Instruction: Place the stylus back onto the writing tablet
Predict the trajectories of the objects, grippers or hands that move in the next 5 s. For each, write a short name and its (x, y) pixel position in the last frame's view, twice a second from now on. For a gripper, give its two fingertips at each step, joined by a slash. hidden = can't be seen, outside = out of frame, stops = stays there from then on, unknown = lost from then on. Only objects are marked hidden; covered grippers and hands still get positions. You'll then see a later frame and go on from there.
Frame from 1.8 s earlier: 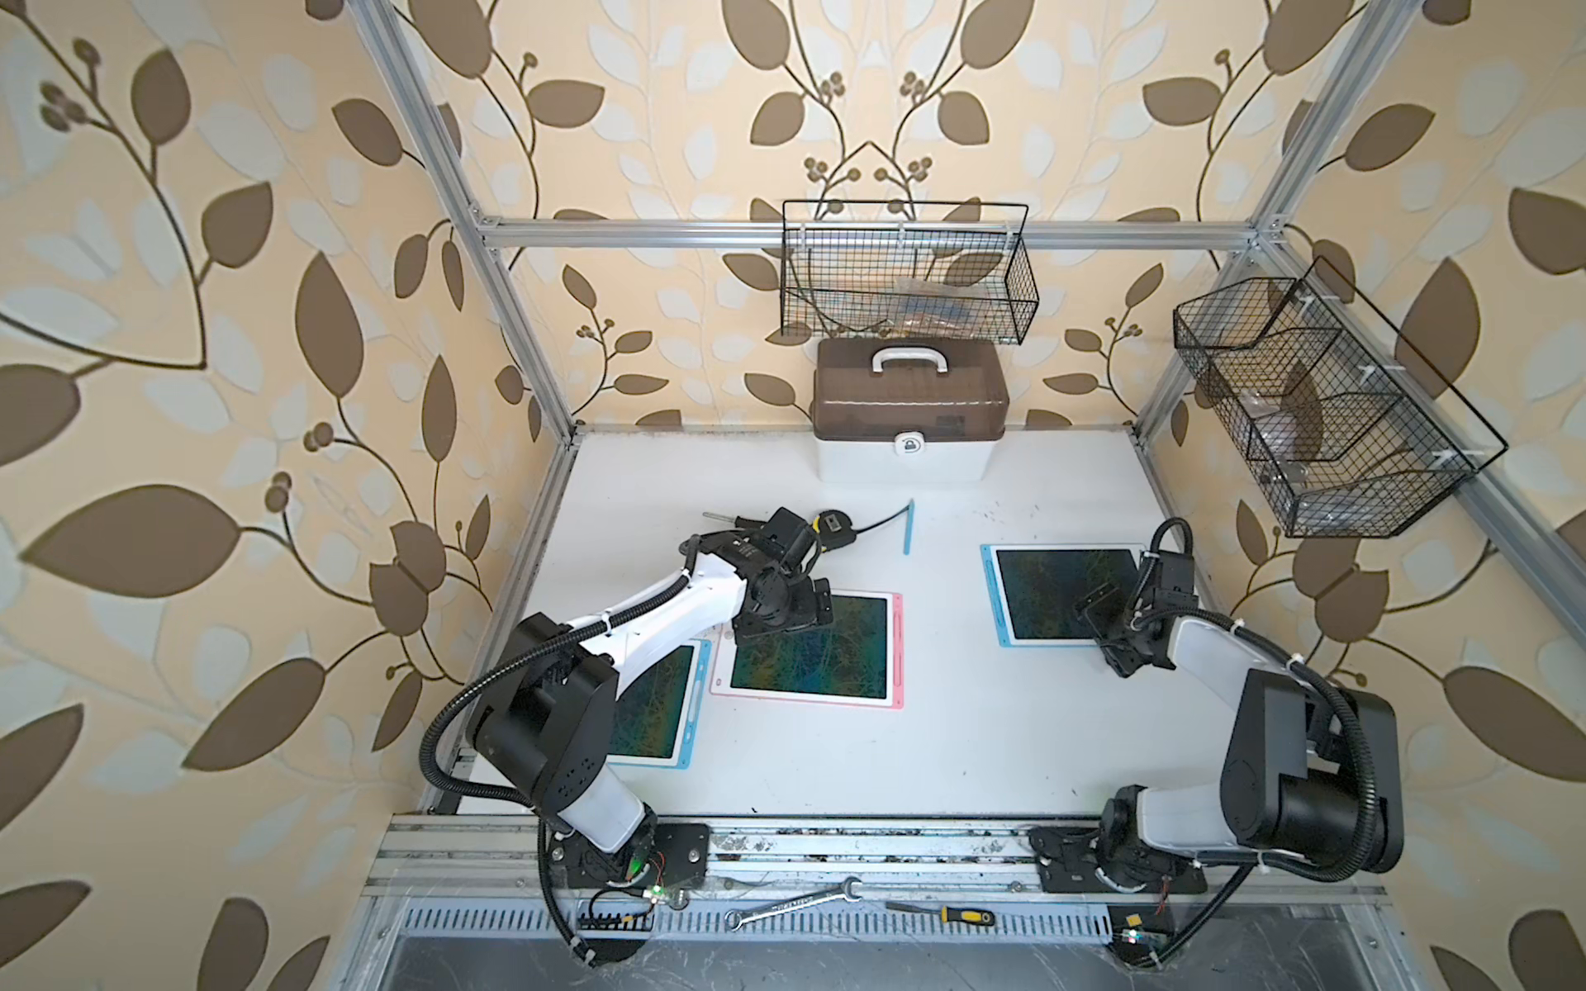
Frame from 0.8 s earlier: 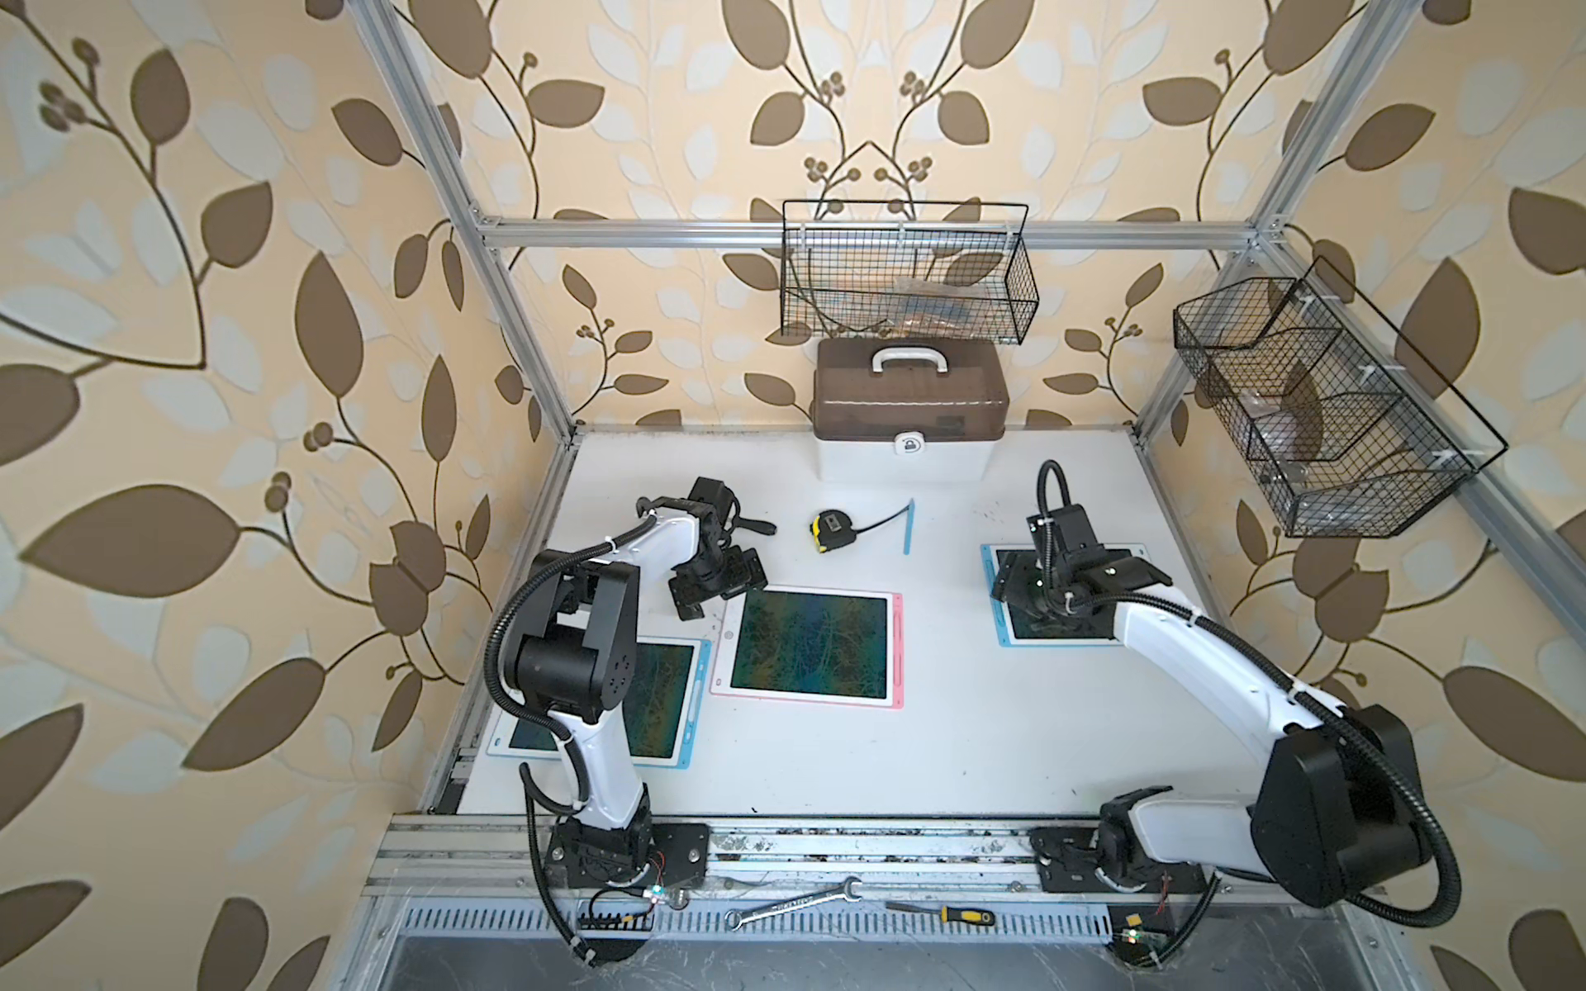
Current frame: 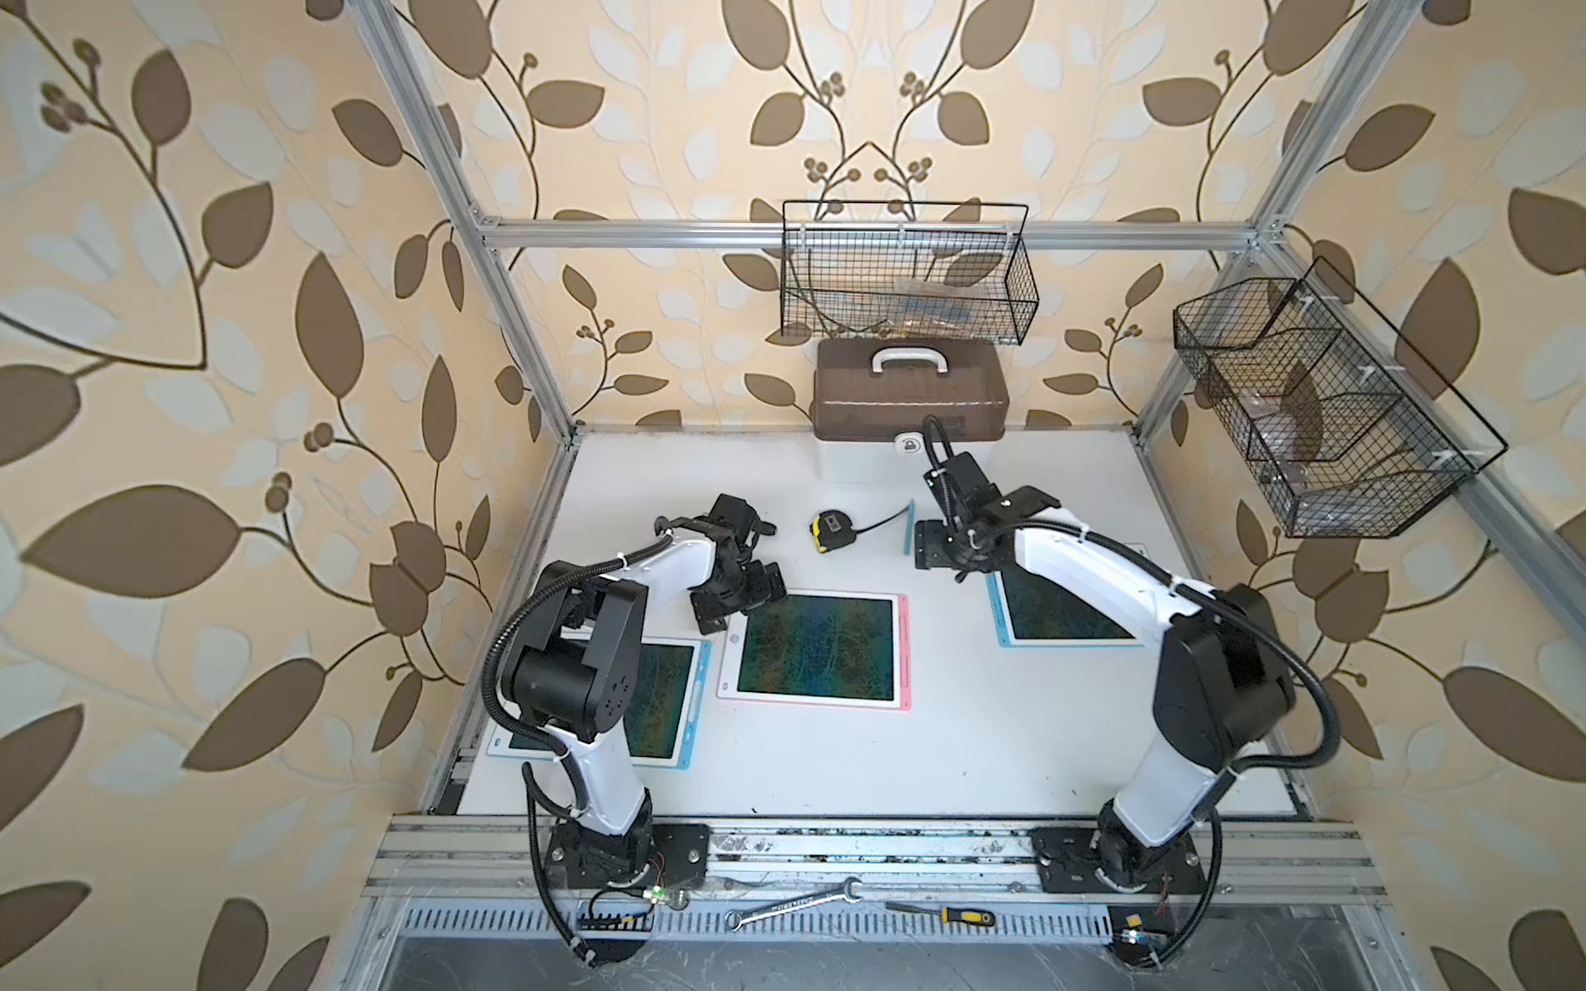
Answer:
pink-edged writing tablet: (815, 649) (836, 654) (857, 659) (872, 666) (877, 669) (877, 668) (877, 666) (887, 674) (904, 689) (909, 694) (919, 704)
robot's left gripper: (730, 626)/(783, 605) (747, 642)/(800, 622) (764, 652)/(819, 634) (776, 661)/(832, 646) (782, 667)/(838, 655) (781, 668)/(837, 656) (781, 668)/(837, 656) (789, 674)/(846, 665) (806, 686)/(864, 679) (807, 691)/(864, 676) (816, 697)/(875, 685)
robot's right gripper: (921, 552)/(967, 554) (860, 570)/(902, 562) (852, 593)/(891, 582) (873, 621)/(908, 612) (879, 628)/(915, 619) (856, 594)/(891, 587) (852, 602)/(885, 594) (863, 614)/(895, 607) (884, 630)/(916, 623) (886, 638)/(919, 630) (897, 647)/(929, 638)

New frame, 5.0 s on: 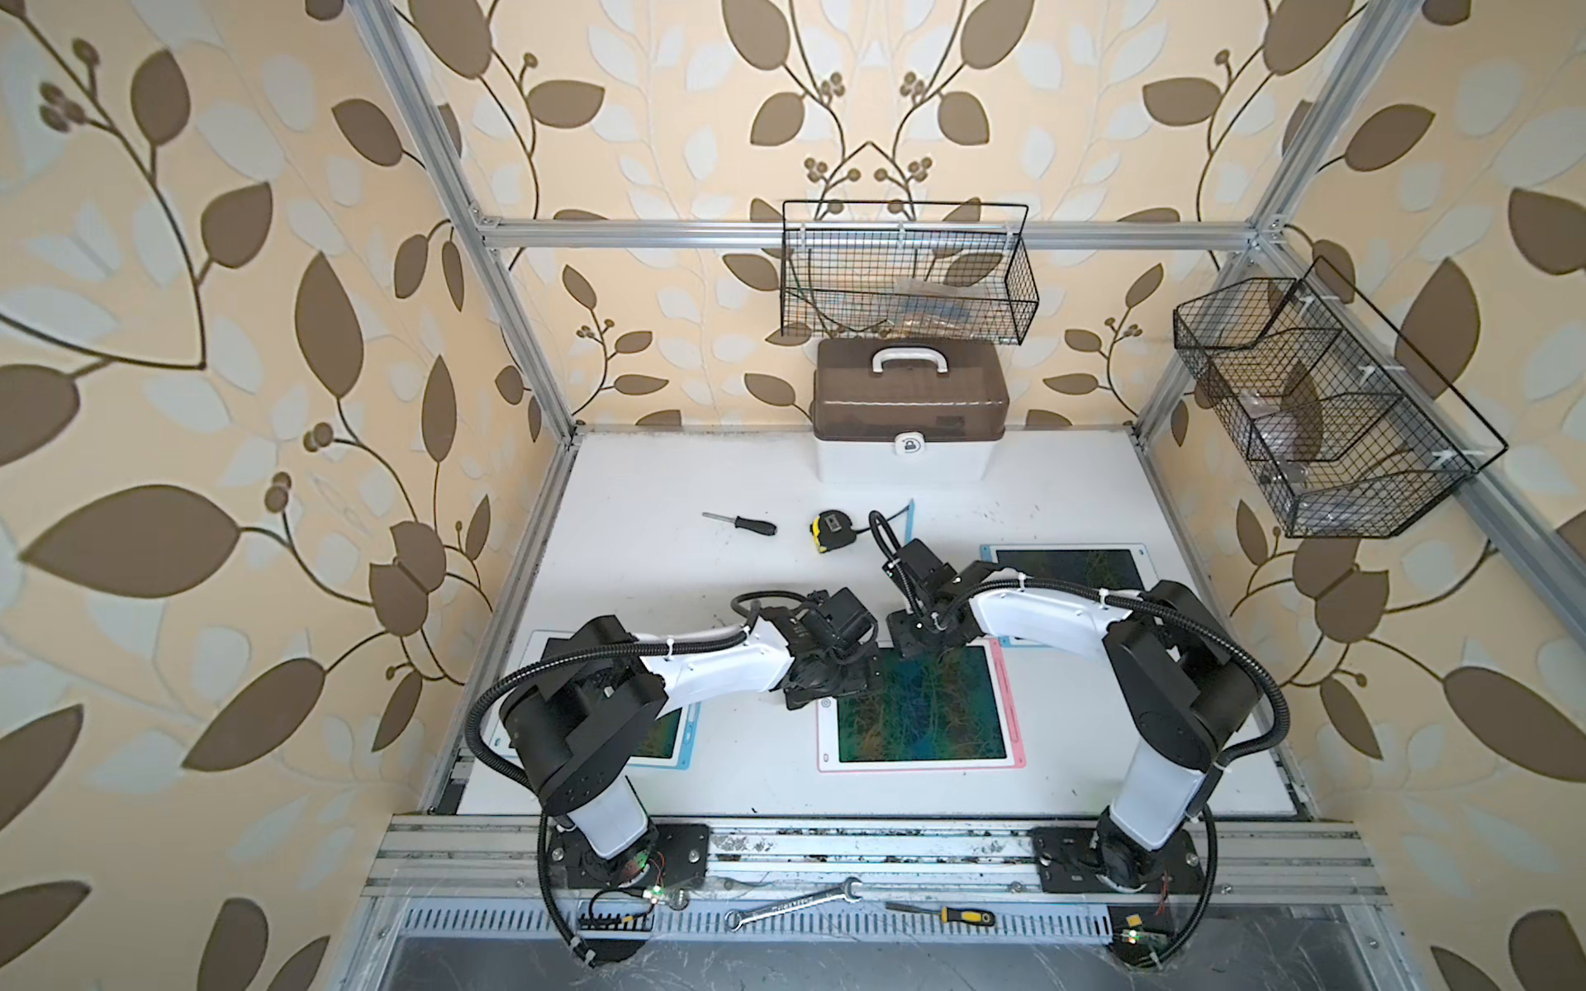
pink-edged writing tablet: (919, 704) (922, 709) (948, 717) (998, 724) (1064, 723) (1106, 721) (1127, 721) stops
robot's left gripper: (816, 697)/(876, 685) (820, 700)/(879, 689) (833, 708)/(894, 699) (896, 724)/(957, 711) (958, 719)/(1017, 699) (1005, 712)/(1060, 688) (1017, 709)/(1072, 685) (949, 703)/(1010, 690) (820, 705)/(880, 684) (719, 673)/(770, 630) (654, 669)/(700, 620)
robot's right gripper: (897, 647)/(929, 638) (902, 653)/(934, 645) (912, 659)/(945, 651) (942, 616)/(979, 612) (978, 588)/(1016, 590) (1005, 592)/(1045, 594) (1013, 594)/(1053, 596) (1010, 604)/(1054, 606) (974, 621)/(1018, 617) (957, 631)/(1001, 626) (944, 638)/(987, 630)

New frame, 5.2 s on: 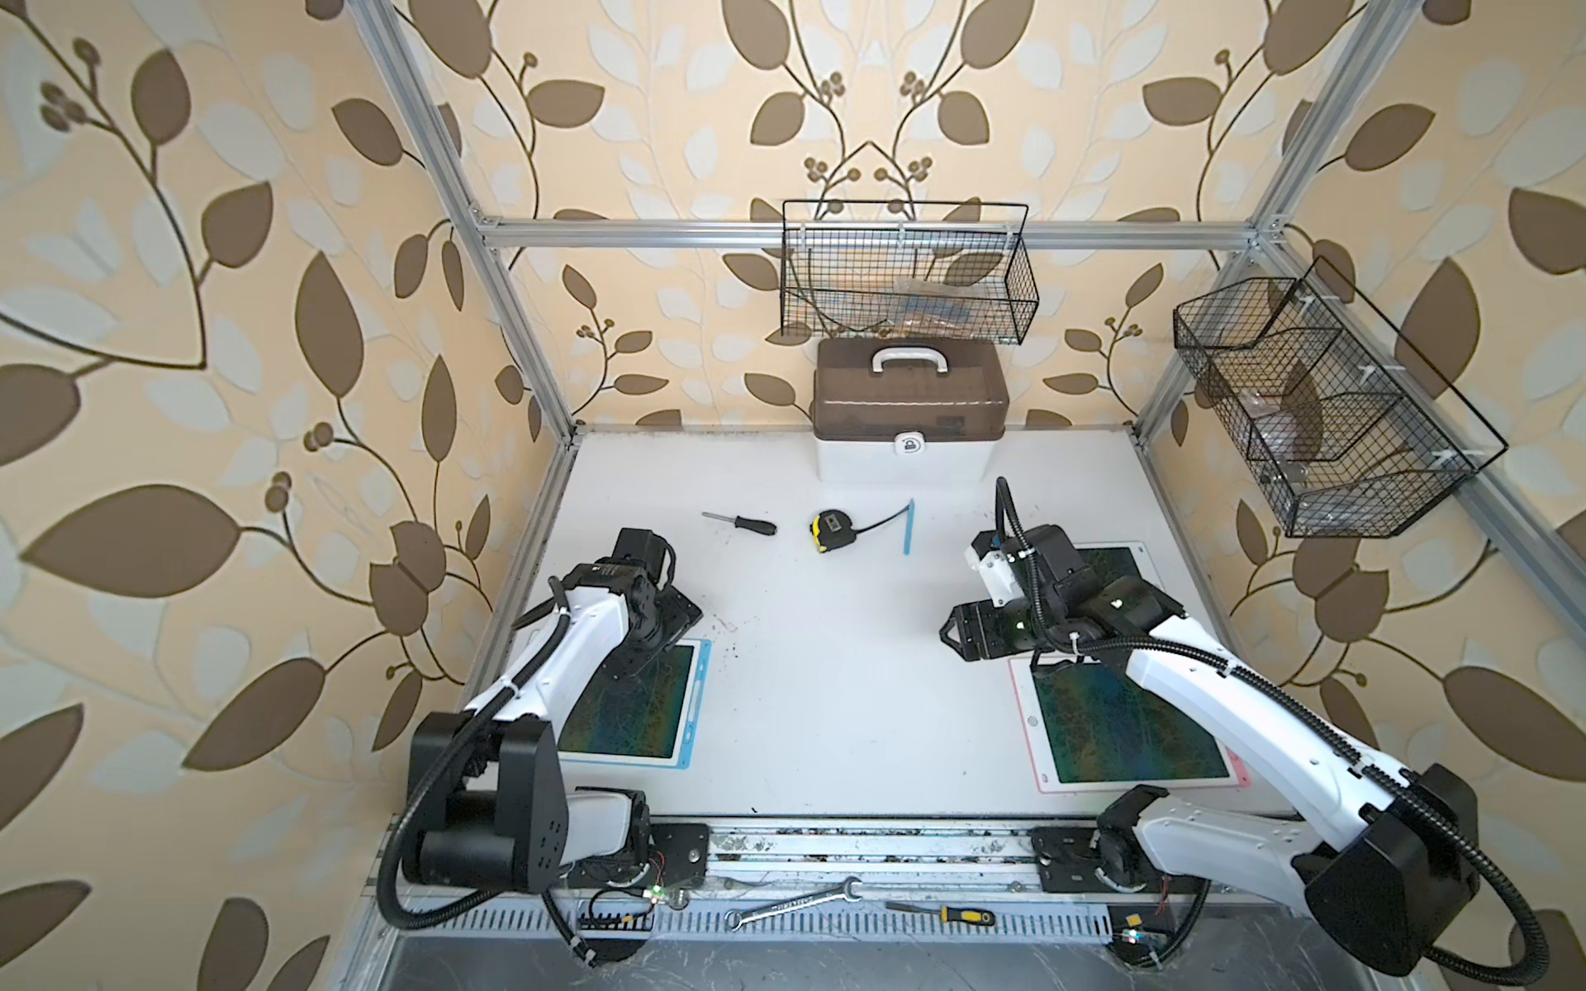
blue-edged writing tablet: (602, 696) (602, 696) (602, 696) (602, 696) (603, 697) (611, 704) (648, 715) (713, 710) (771, 705) (796, 704) (789, 704)
robot's left gripper: (638, 675)/(685, 627) (686, 680)/(741, 646) (692, 694)/(747, 662) (693, 700)/(749, 670) (695, 701)/(752, 674) (700, 705)/(758, 679) (747, 706)/(805, 685) (820, 696)/(879, 681) (871, 697)/(931, 682) (893, 689)/(952, 673) (876, 690)/(936, 676)
robot's right gripper: (942, 636)/(985, 627) (939, 635)/(982, 627) (941, 630)/(986, 623) (942, 630)/(986, 622) (943, 628)/(988, 621) (944, 626)/(989, 620) (965, 609)/(1009, 609) (979, 602)/(1023, 604) stops

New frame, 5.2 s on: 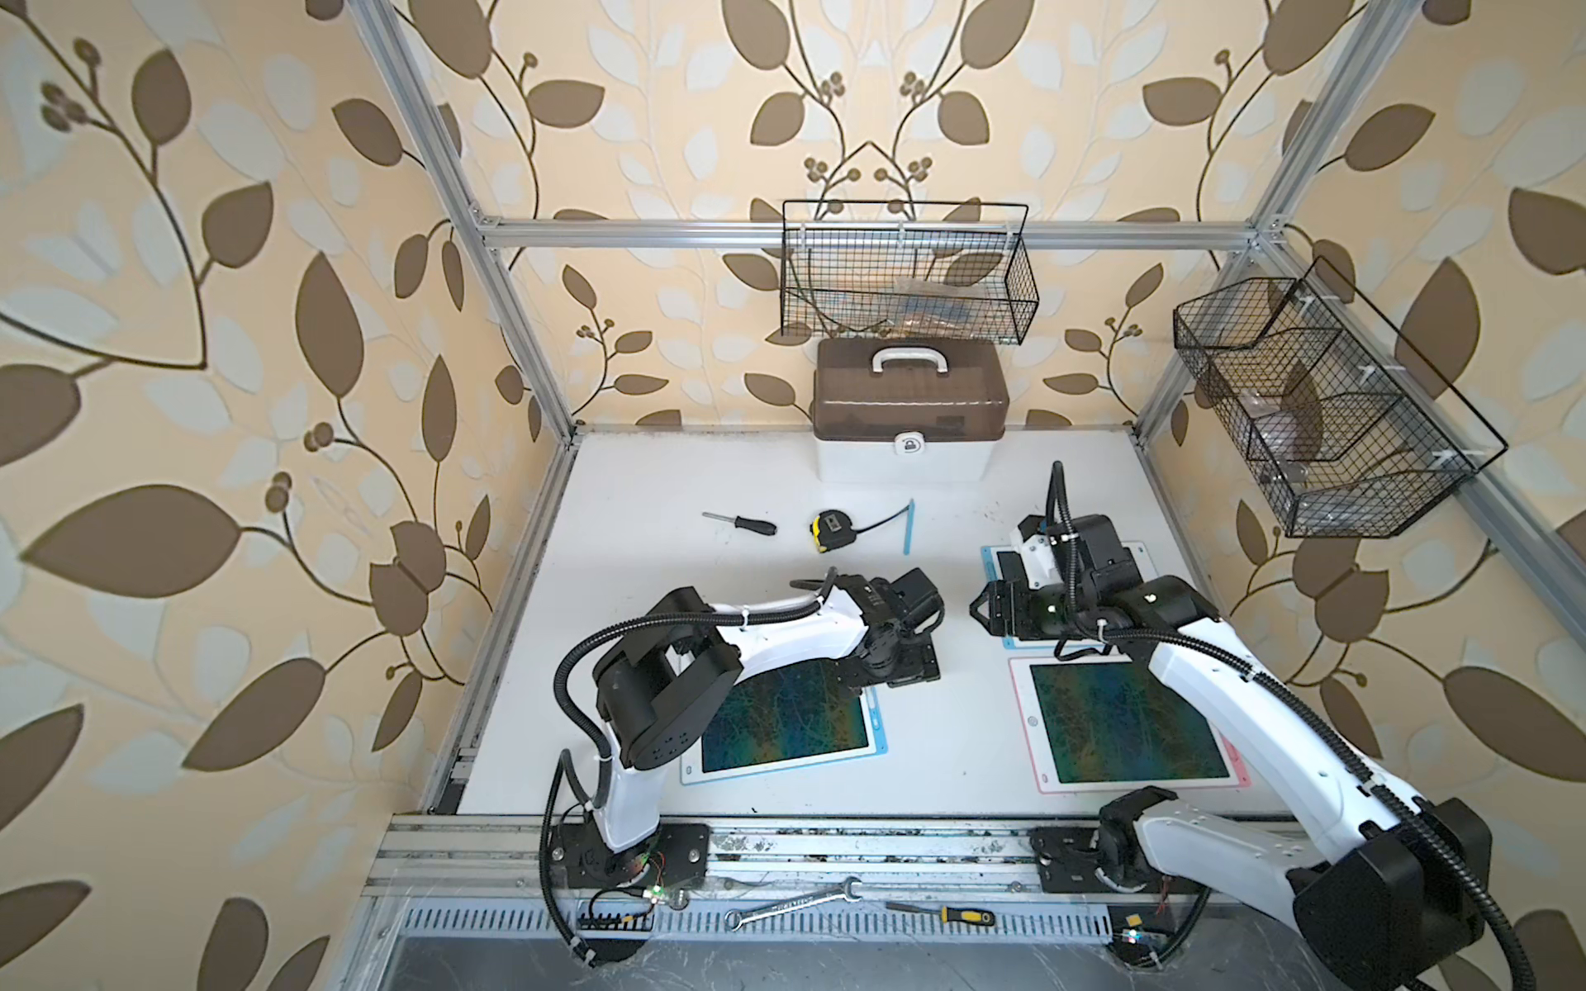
robot's left gripper: (862, 687)/(923, 673) (824, 661)/(886, 652) (791, 648)/(850, 635) (777, 641)/(833, 624) (773, 645)/(828, 626) stops
robot's right gripper: (972, 609)/(1016, 611) (948, 589)/(995, 594) (916, 555)/(960, 558) (902, 535)/(936, 536) (898, 529)/(926, 531) (896, 532)/(920, 534) (897, 533)/(916, 535) (902, 535)/(912, 536) (905, 536)/(911, 536) (912, 543)/(914, 543) (915, 561)/(916, 561)

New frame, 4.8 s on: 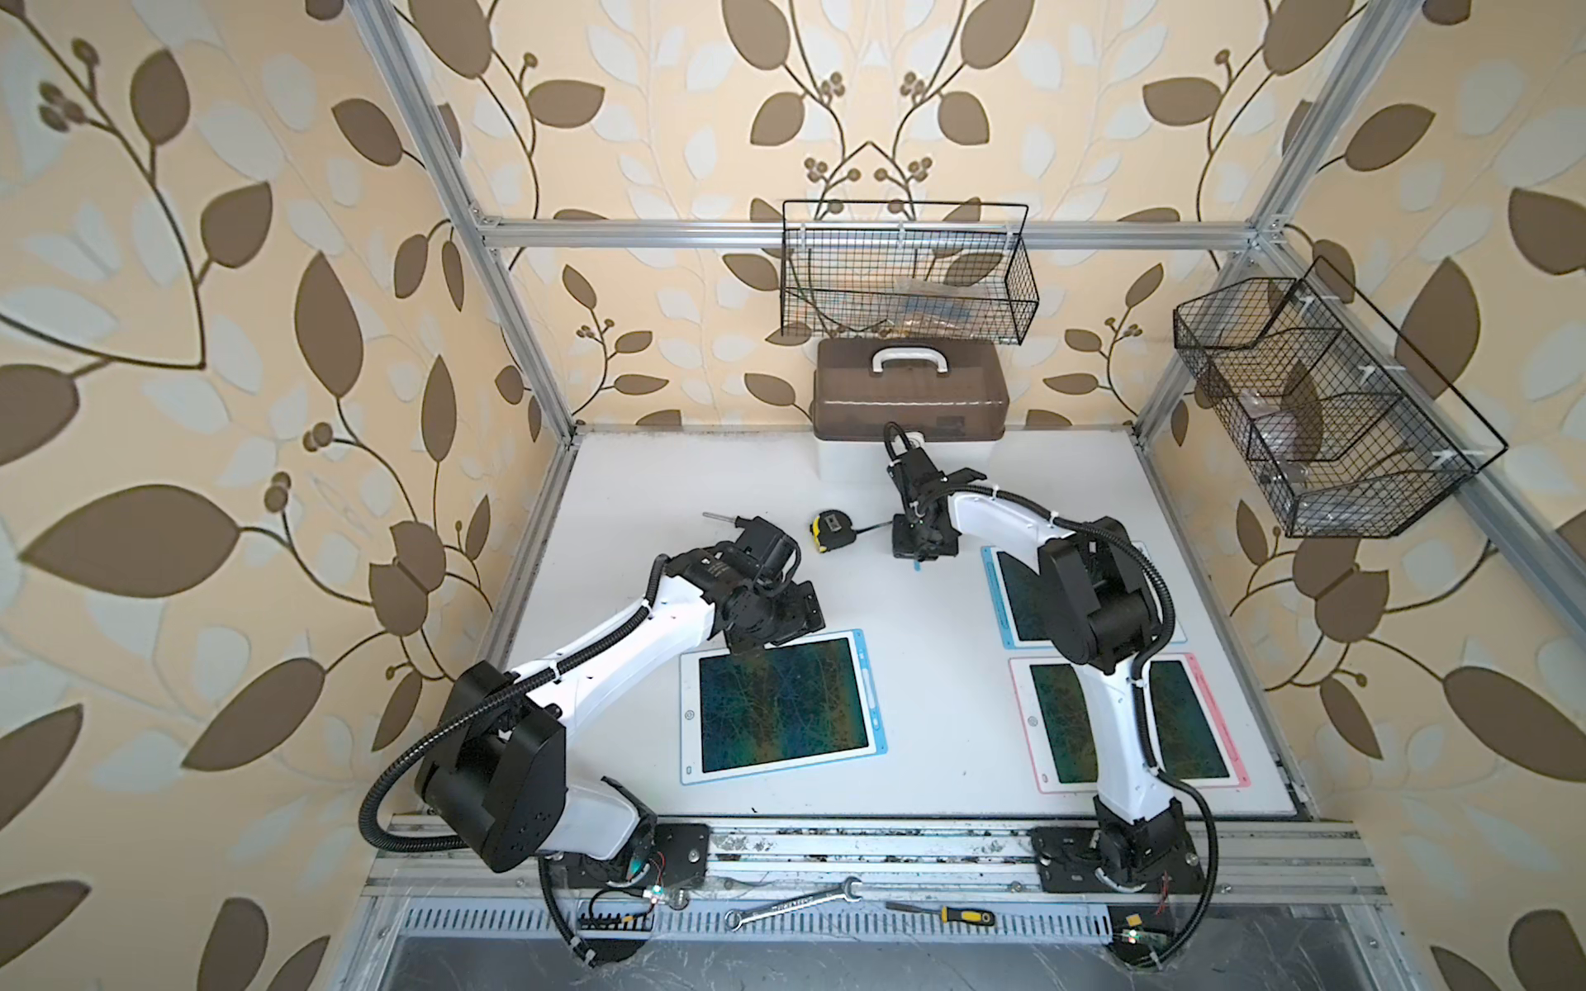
light blue stylus: (919, 543) (918, 565) (916, 589) (916, 617) (922, 645) (924, 654) stops
robot's right gripper: (915, 552)/(916, 552) (916, 574)/(917, 574) (910, 598)/(911, 598) (912, 629)/(913, 629) (920, 657)/(921, 657) (923, 666)/(928, 665) (924, 658)/(938, 656) (910, 628)/(923, 625) (911, 640)/(921, 638) stops

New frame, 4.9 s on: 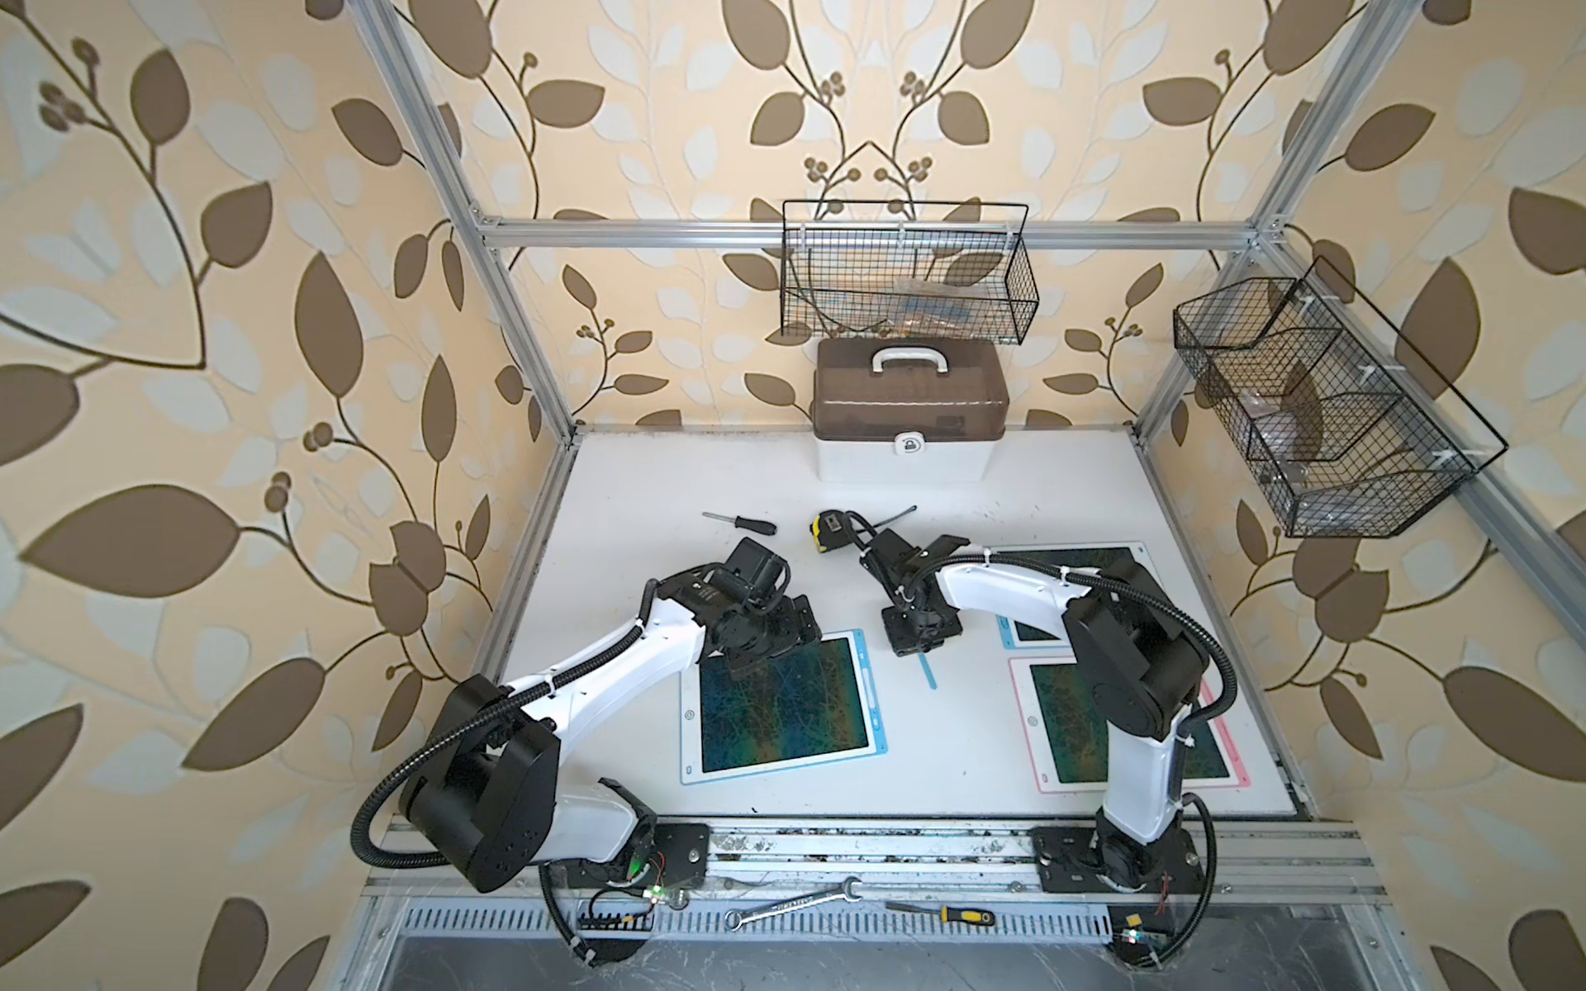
light blue stylus: (924, 659) (926, 659) (927, 659) (929, 657) (929, 657) (929, 657) (933, 658) (934, 659) (923, 664) (908, 672) (893, 682)
robot's right gripper: (916, 645)/(918, 644) (916, 643)/(917, 643) (917, 642)/(919, 642) (918, 642)/(923, 642) (921, 641)/(922, 641) (923, 642)/(925, 642) (925, 643)/(928, 643) (927, 645)/(928, 645) (918, 648)/(919, 648) (895, 671)/(896, 671) (873, 675)/(873, 675)

